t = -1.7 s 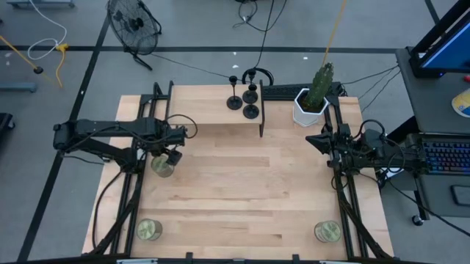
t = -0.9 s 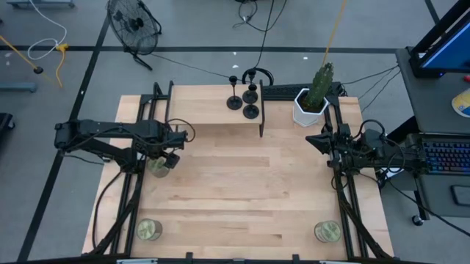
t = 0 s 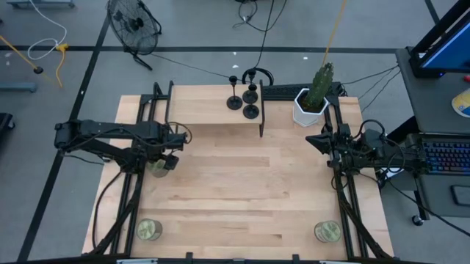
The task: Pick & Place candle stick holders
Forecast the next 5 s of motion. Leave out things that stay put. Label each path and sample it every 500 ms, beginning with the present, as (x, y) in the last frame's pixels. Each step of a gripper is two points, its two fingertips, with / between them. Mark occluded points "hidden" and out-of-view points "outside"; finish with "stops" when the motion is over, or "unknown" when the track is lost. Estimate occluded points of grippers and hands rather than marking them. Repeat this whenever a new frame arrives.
green glass candle jar: (157, 166) (156, 166) (155, 166) (155, 166) (156, 166) (172, 164) (187, 163) (191, 163) stops
robot's left gripper: (144, 163)/(162, 169) (141, 163)/(160, 170) (140, 162)/(158, 168) (145, 161)/(163, 165) (160, 164)/(179, 166) (177, 162)/(194, 163) (197, 156)/(210, 156) (181, 153)/(196, 154) (182, 147)/(196, 152) (181, 148)/(196, 150) (181, 153)/(197, 156)

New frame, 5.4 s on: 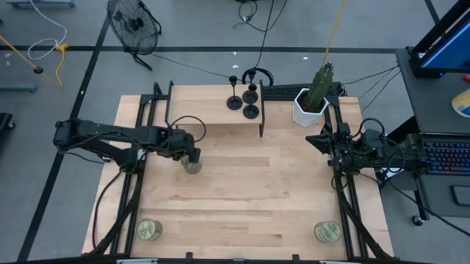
robot's left gripper: (182, 154)/(198, 157) (182, 154)/(197, 158) (182, 155)/(197, 160) (180, 151)/(196, 156) (171, 149)/(185, 155) (172, 149)/(183, 154) (175, 149)/(181, 151) (177, 147)/(181, 149) stops

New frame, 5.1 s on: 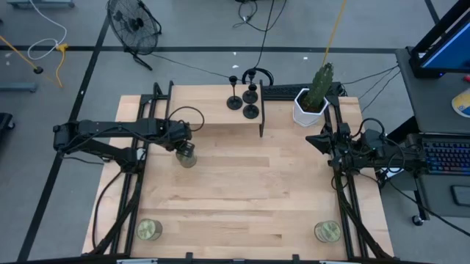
green glass candle jar: (187, 156) (187, 156) (187, 156) (187, 156) (189, 153) (191, 140) (192, 120) (194, 101) (193, 89) (189, 90) (184, 91)
robot's left gripper: (176, 145)/(183, 148) (176, 145)/(183, 148) (177, 147)/(184, 150) (180, 148)/(181, 149) (181, 149)/(182, 149) (181, 132)/(181, 132) (177, 90)/(177, 90) (187, 81)/(187, 81) (183, 79)/(183, 79) (176, 83)/(176, 83) (175, 83)/(175, 83)

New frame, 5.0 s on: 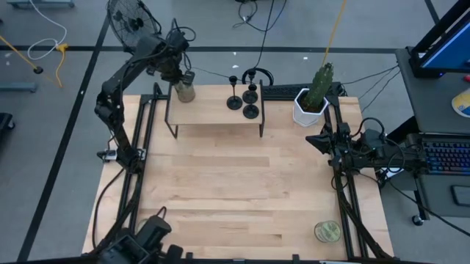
robot's left gripper: (175, 83)/(175, 83) (176, 85)/(176, 85) (174, 87)/(176, 87) (167, 84)/(175, 85) (164, 86)/(172, 87) (176, 115)/(181, 118) (177, 147)/(181, 151) (176, 179)/(179, 186) (167, 214)/(166, 223) (157, 230)/(152, 240) (155, 227)/(150, 236)

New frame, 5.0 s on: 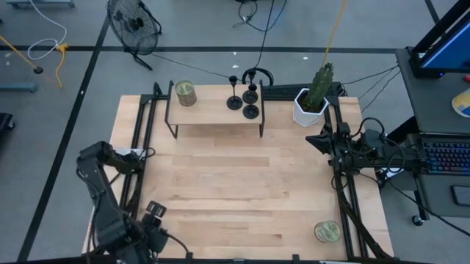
robot's left gripper: (155, 227)/(150, 236) (151, 214)/(147, 221) (149, 215)/(145, 223) (151, 216)/(147, 224) (152, 215)/(147, 222) (154, 217)/(150, 224) (154, 217)/(151, 225) (157, 221)/(153, 229) (154, 226)/(153, 226) (155, 224)/(155, 224) (162, 218)/(162, 218)

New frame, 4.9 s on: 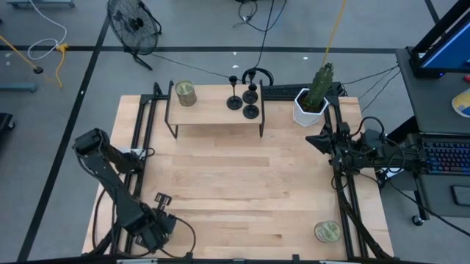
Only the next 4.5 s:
green glass candle jar: hidden (183, 213) (200, 192) (208, 158) (210, 126) (212, 106) (211, 97) (211, 91) stops
robot's left gripper: (160, 220)/(160, 220) (176, 204)/(176, 204) (194, 183)/(194, 183) (198, 148)/(198, 148) (198, 118)/(198, 118) (200, 98)/(200, 98) (196, 86)/(196, 86) (200, 83)/(200, 83) stops

